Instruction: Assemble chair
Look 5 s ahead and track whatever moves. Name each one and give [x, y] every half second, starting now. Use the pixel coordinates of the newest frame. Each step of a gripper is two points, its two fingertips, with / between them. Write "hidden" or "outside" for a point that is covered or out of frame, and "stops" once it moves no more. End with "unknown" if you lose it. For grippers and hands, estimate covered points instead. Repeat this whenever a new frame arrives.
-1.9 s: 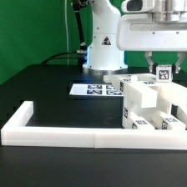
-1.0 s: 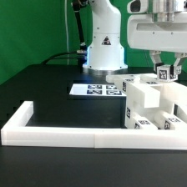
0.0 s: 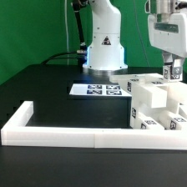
white cube nut with markers: [173, 74] [174, 74] [175, 74] [175, 74] [175, 74] [176, 74] [175, 74] [174, 74] [176, 73] stops
gripper: [169, 71]/[175, 74] [171, 71]/[177, 74] [167, 69]/outside [163, 71]/outside [161, 72]/outside [166, 72]/[184, 71] [169, 72]/[182, 71] [169, 71]/[183, 72] [172, 71]/[184, 72] [174, 70]/[184, 72] [170, 69]/outside

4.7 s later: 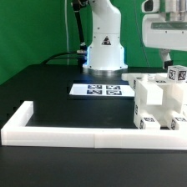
white cube nut with markers: [177, 74] [177, 74] [177, 74] [177, 74] [179, 74] [179, 74] [179, 74] [179, 74] [181, 74] [183, 74] [181, 75]
white chair assembly: [159, 100] [159, 100] [159, 100] [159, 100] [159, 100] [160, 100] [160, 100] [161, 100] stops
gripper: [173, 70]/[185, 73] [168, 69]/outside [164, 71]/outside [165, 72]/outside [169, 72]/outside [172, 71]/[185, 71] [172, 71]/[185, 71] [173, 71]/[185, 72] [175, 70]/[185, 72] [179, 70]/[185, 72] [175, 69]/outside

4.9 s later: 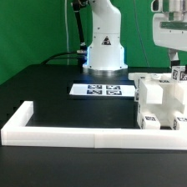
gripper: [175, 69]/outside [173, 69]/outside [169, 70]/outside [168, 72]/outside [173, 72]/outside [175, 71]/outside [175, 71]/outside [176, 71]/outside [178, 70]/outside [175, 69]/outside [172, 70]/outside

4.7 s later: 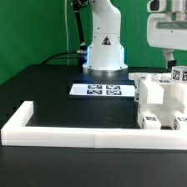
gripper: [173, 69]/outside [171, 70]/outside [168, 72]/outside [169, 72]/outside [176, 72]/outside [175, 71]/outside [175, 71]/outside [169, 68]/outside [165, 51]/outside [164, 54]/outside [159, 49]/[185, 48]

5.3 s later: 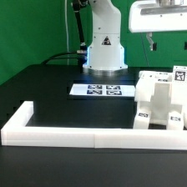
white cube nut with markers: [141, 95] [141, 95] [141, 95] [141, 95] [141, 95] [141, 95] [141, 95] [141, 95] [136, 96] [135, 95] [132, 92]
gripper: [157, 50]/[184, 50] [143, 58]/[168, 57] [134, 68]/[158, 68] [131, 79]/[154, 80] [129, 87]/[153, 88] [128, 86]/[151, 87] [125, 87]/[148, 88] [124, 91]/[147, 92] [128, 92]/[141, 93] [130, 92]/[140, 93] [127, 88]/[137, 88]

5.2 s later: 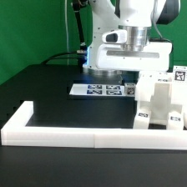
white cube nut with markers: [130, 89] [123, 79] [128, 71] [134, 62] [139, 56] [143, 60] [146, 65] [148, 66] stops
gripper: [124, 85]/[134, 85] [116, 76]/[127, 76] [126, 67]/[137, 67] [129, 56]/[140, 56] [131, 51]/[143, 51] [136, 57]/[148, 57] [136, 60]/[149, 60] [139, 61]/[151, 61] stops

